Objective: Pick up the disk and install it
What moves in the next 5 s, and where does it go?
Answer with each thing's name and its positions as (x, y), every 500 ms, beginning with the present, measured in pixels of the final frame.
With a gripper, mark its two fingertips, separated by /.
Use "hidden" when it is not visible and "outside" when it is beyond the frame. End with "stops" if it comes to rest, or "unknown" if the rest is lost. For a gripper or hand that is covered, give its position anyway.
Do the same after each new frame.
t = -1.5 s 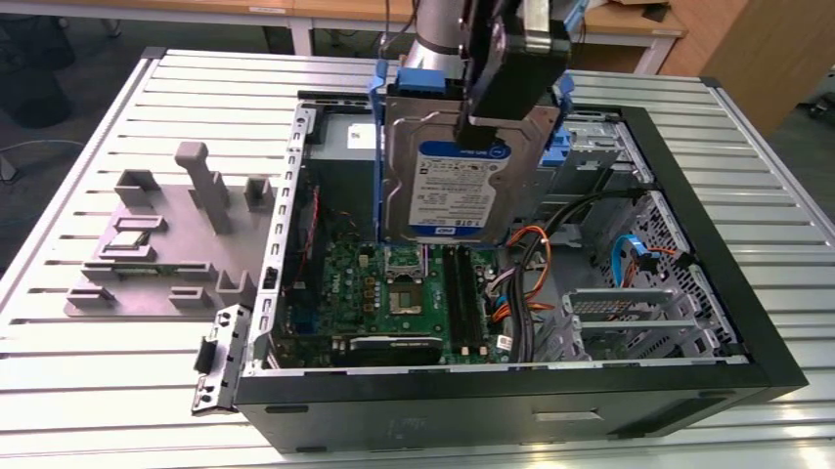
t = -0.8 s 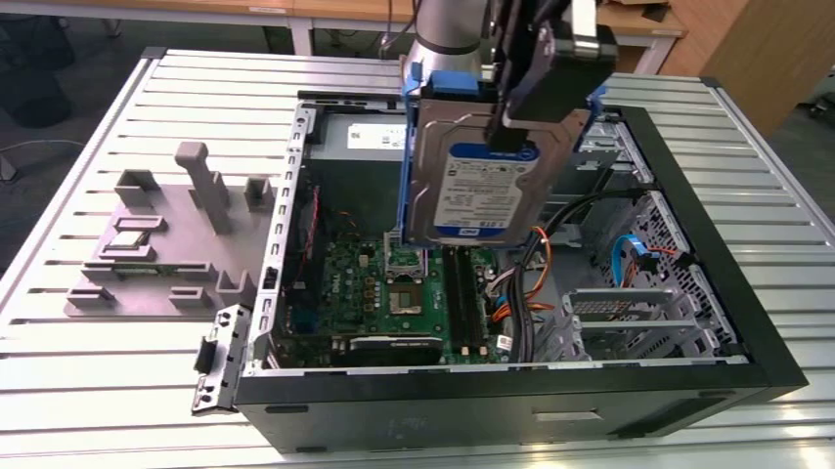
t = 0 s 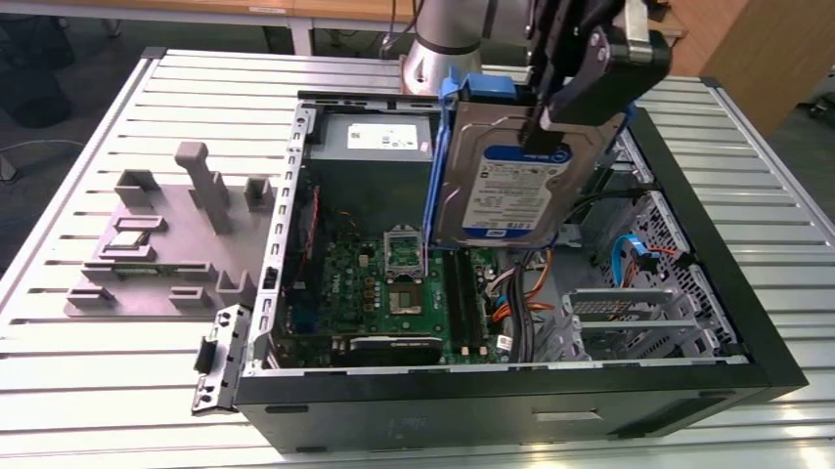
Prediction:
hard disk in blue caddy: (523, 165) (531, 170) (539, 175) (547, 180) (554, 185) (561, 193) (568, 199) (574, 205) (582, 211) (593, 212) (605, 213)
gripper: (529, 121)/(536, 146) (543, 123)/(550, 149) (552, 129)/(560, 155) (559, 135)/(568, 162) (566, 142)/(575, 170) (572, 150)/(581, 178) (579, 157)/(588, 187) (585, 165)/(595, 195) (591, 172)/(602, 203) (601, 175)/(612, 206) (616, 176)/(628, 207)

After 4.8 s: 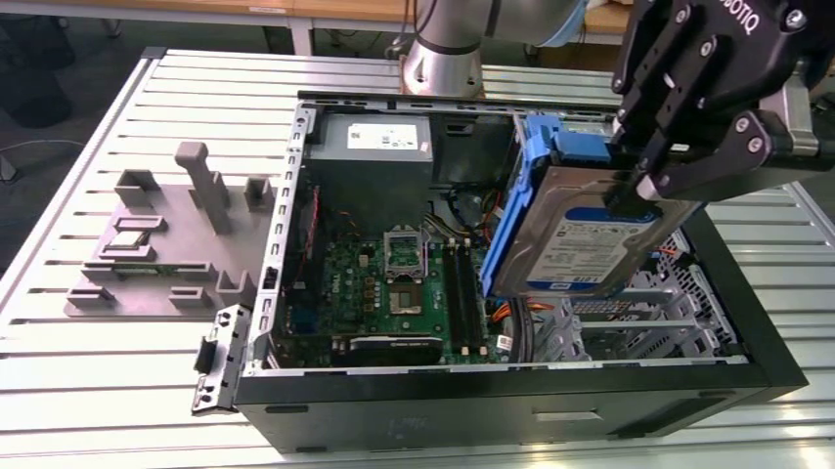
hard disk in blue caddy: (599, 212) (614, 214) (629, 216) (644, 218) (655, 219) (664, 220) (673, 221) (680, 222) stops
gripper: (610, 175)/(622, 207) (625, 176)/(637, 207) (642, 177)/(656, 208) (662, 178)/(676, 209) (681, 179)/(697, 210) (697, 180)/(713, 210) (698, 180)/(714, 210) (704, 180)/(720, 211) stops

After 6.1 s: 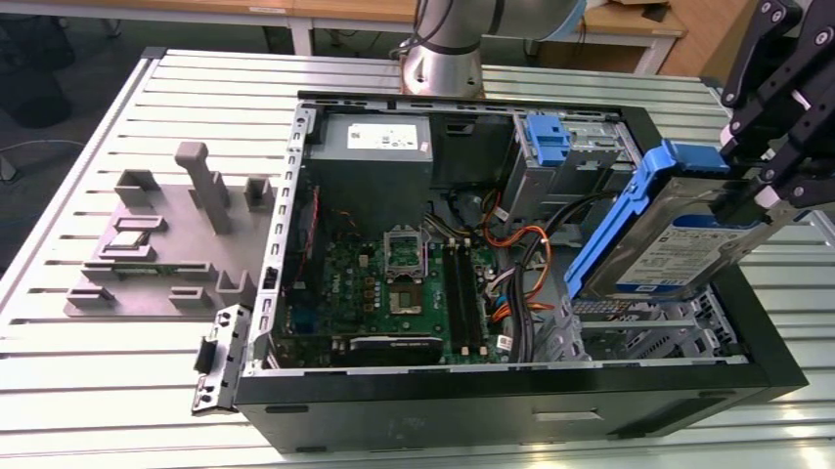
hard disk in blue caddy: (690, 225) (690, 226) (690, 226) (690, 227) (690, 228) (692, 228) (697, 229) (696, 233) (695, 237) stops
gripper: (713, 183)/(729, 214) (712, 184)/(729, 214) (712, 184)/(729, 214) (711, 186)/(727, 216) (710, 186)/(727, 217) (712, 188)/(729, 218) (717, 190)/(734, 220) (717, 195)/(734, 225) (717, 199)/(733, 229) (716, 203)/(732, 233) (715, 206)/(731, 235)

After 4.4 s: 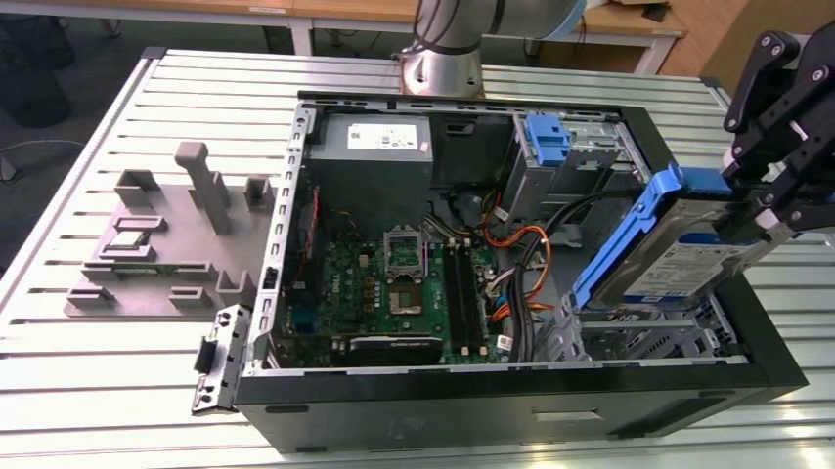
hard disk in blue caddy: (695, 240) (694, 242) (691, 246) (688, 249) (683, 254) (677, 259) (672, 264) (667, 269) (662, 274) (657, 279) (655, 282)
gripper: (716, 202)/(732, 232) (715, 205)/(731, 234) (714, 207)/(730, 236) (710, 211)/(725, 240) (704, 217)/(719, 246) (698, 224)/(712, 253) (691, 232)/(704, 260) (684, 239)/(697, 267) (678, 246)/(690, 274) (671, 253)/(683, 280) (668, 257)/(679, 284)

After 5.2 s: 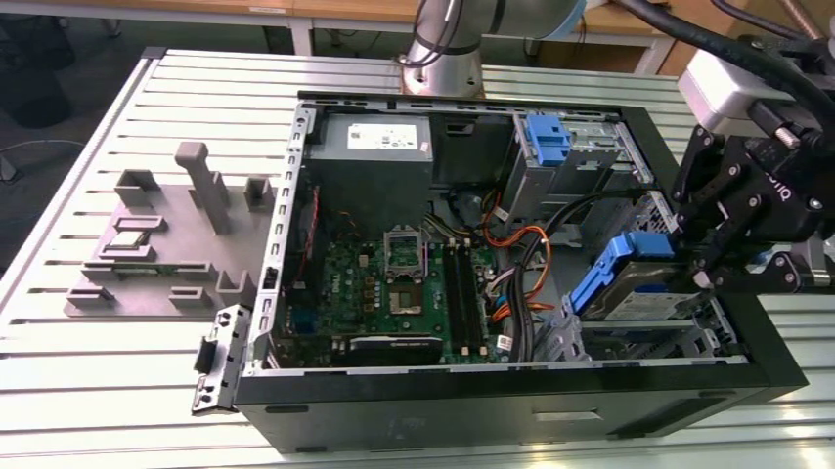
hard disk in blue caddy: (654, 283) (631, 308) (613, 327) stops
gripper: (668, 257)/(679, 284) (667, 256)/(679, 285) (666, 253)/(681, 288) (666, 253)/(681, 289) (664, 255)/(679, 290) (659, 258)/(673, 294) (658, 258)/(673, 293) (658, 258)/(672, 294) (656, 257)/(670, 292) (653, 251)/(667, 286) (650, 245)/(663, 278)

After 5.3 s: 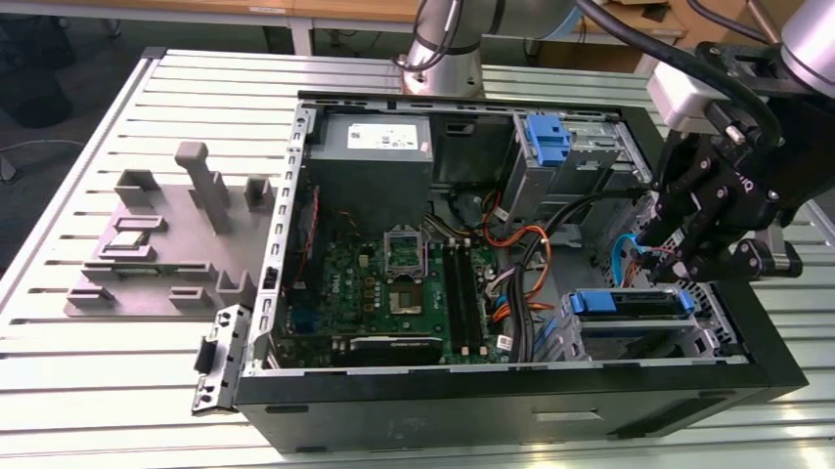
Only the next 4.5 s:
gripper: (649, 243)/(662, 276) (651, 244)/(663, 277) (650, 249)/(662, 281) (649, 251)/(661, 283) (648, 251)/(661, 283) (650, 258)/(658, 277) (653, 265)/(655, 270) stops

